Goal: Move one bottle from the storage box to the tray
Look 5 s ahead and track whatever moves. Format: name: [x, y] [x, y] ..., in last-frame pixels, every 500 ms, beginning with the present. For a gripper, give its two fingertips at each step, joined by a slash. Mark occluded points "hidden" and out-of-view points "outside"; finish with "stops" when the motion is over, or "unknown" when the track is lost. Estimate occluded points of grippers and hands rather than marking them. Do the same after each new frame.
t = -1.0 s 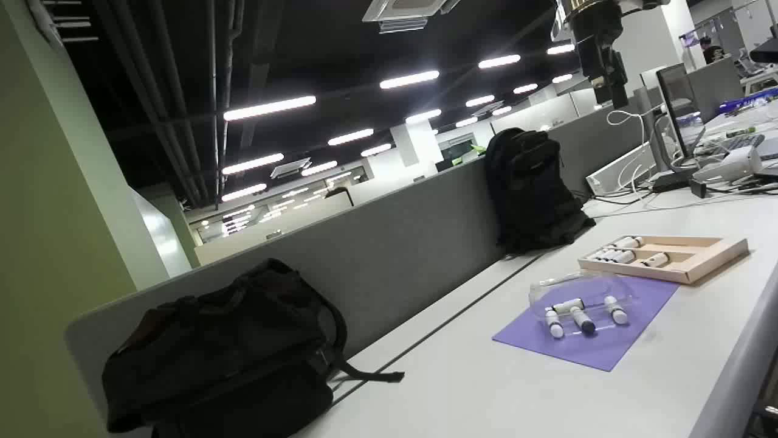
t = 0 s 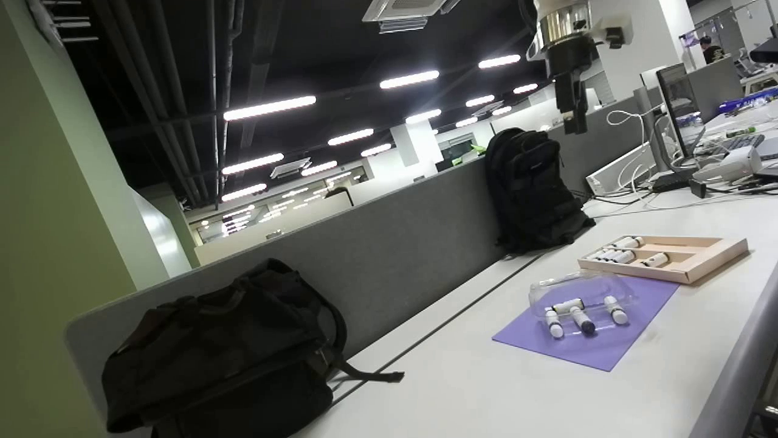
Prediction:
gripper: [580, 133]/[572, 133] [535, 199]/[542, 202] [527, 214]/[540, 215] [530, 221]/[550, 220] [552, 240]/[586, 232] [551, 241]/[585, 231] [546, 252]/[582, 242] [550, 292]/[590, 279] [562, 314]/[603, 299] [567, 322]/[609, 307] [577, 322]/[605, 313]

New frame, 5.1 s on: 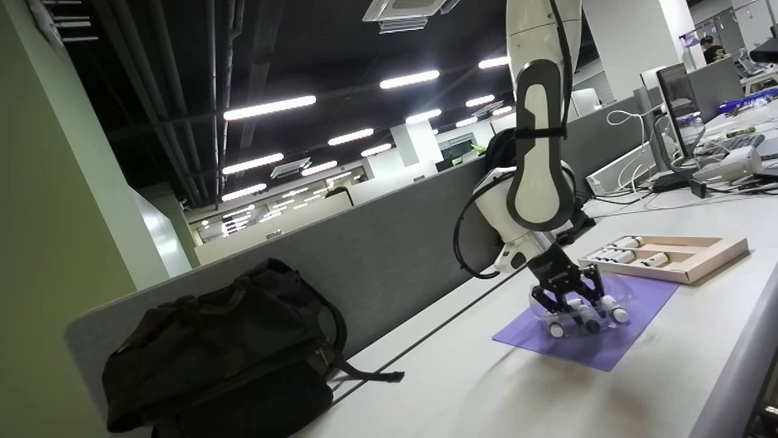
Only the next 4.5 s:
small white bottle with dark cap: [587, 318] [582, 281] [576, 245] [612, 219] [624, 215] [626, 226] [628, 243] [628, 252] [630, 254] [639, 257]
gripper: [580, 322]/[602, 315] [584, 310]/[596, 307] [577, 247]/[587, 245] [621, 214]/[629, 214] [624, 215]/[632, 215] [633, 228]/[641, 228] [637, 249]/[646, 249] [629, 253]/[637, 253] [631, 253]/[640, 254] [638, 260]/[646, 260]

